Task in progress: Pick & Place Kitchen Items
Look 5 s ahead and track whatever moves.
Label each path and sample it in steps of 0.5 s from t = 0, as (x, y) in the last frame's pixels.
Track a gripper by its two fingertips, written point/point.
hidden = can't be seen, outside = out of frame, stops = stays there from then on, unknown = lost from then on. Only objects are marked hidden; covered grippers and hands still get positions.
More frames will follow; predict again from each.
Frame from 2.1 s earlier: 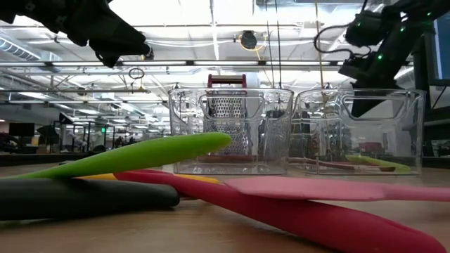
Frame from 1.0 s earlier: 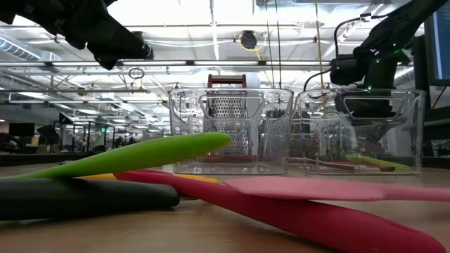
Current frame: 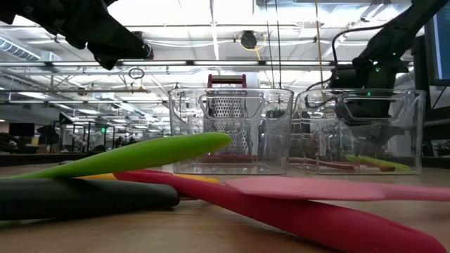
lime yellow-green spatula: (380, 162) (393, 161) stops
robot's right gripper: (360, 158)/(369, 161) (357, 163)/(364, 165) (360, 164)/(362, 164) (364, 152)/(370, 153) (362, 146)/(369, 148) (365, 147)/(371, 149) (388, 150)/(396, 151) (379, 152)/(385, 153) (383, 160)/(389, 160) (387, 162)/(391, 162) (393, 167)/(395, 166)

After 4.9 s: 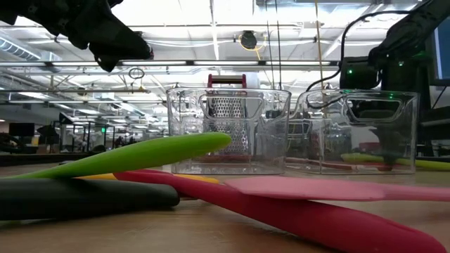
lime yellow-green spatula: (395, 161) (395, 157) (398, 154) (382, 131) (366, 108) (345, 71) (340, 38) (329, 48) (317, 82) (335, 109) (346, 115)
robot's right gripper: (393, 168)/(396, 167) (389, 160)/(391, 160) (393, 157)/(395, 157) (399, 158)/(401, 158) (362, 114)/(364, 114) (331, 68)/(332, 70) (322, 24)/(321, 28) (306, 41)/(306, 45) (300, 86)/(301, 89) (322, 111)/(324, 112) (330, 118)/(332, 120)

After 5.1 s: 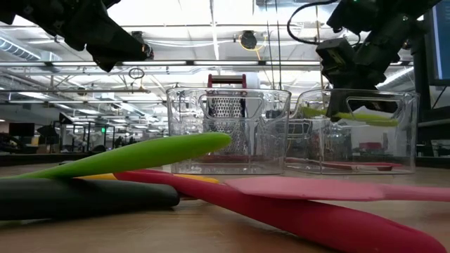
lime yellow-green spatula: (348, 116) (341, 134) (339, 143) (340, 144) (344, 145) (342, 159) stops
robot's left gripper: (146, 55)/(141, 47) (145, 56)/(140, 48) (145, 56)/(139, 47) (143, 59)/(137, 51) (141, 59)/(135, 50) (140, 62)/(133, 53) (139, 63)/(133, 54) (140, 61)/(135, 52) stops
robot's right gripper: (329, 120)/(332, 122) (324, 140)/(327, 141) (321, 147)/(325, 149) (327, 150)/(331, 152) (329, 150)/(333, 152) (320, 143)/(329, 150) (304, 87)/(307, 94) (324, 78)/(324, 78) (337, 87)/(337, 87) (400, 116)/(400, 116) outside

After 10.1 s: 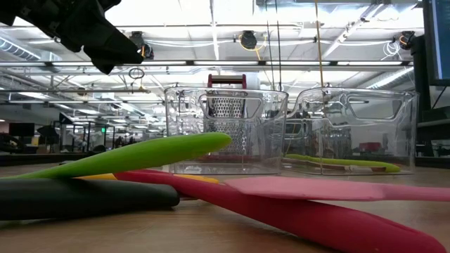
teal spatula: hidden (394, 38) (340, 4) (275, 3) (238, 4) (237, 3) (236, 3) (235, 4) (235, 12) (216, 18) (191, 22)
robot's left gripper: (143, 58)/(137, 49) (148, 37)/(142, 26) outside outside outside outside outside outside outside (244, 36)/(244, 35) (207, 23)/(207, 22)
robot's right gripper: outside outside outside outside outside outside outside outside outside outside/(227, 2) outside/(229, 12)

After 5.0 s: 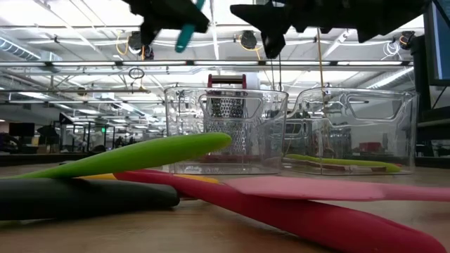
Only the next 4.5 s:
teal spatula: (191, 22) (139, 3) (104, 2) (20, 30) hidden hidden hidden hidden hidden hidden
robot's left gripper: (207, 23)/(207, 22) outside (40, 2)/(42, 1) outside outside outside outside outside outside outside
robot's right gripper: outside/(229, 12) (237, 6)/(231, 22) stops

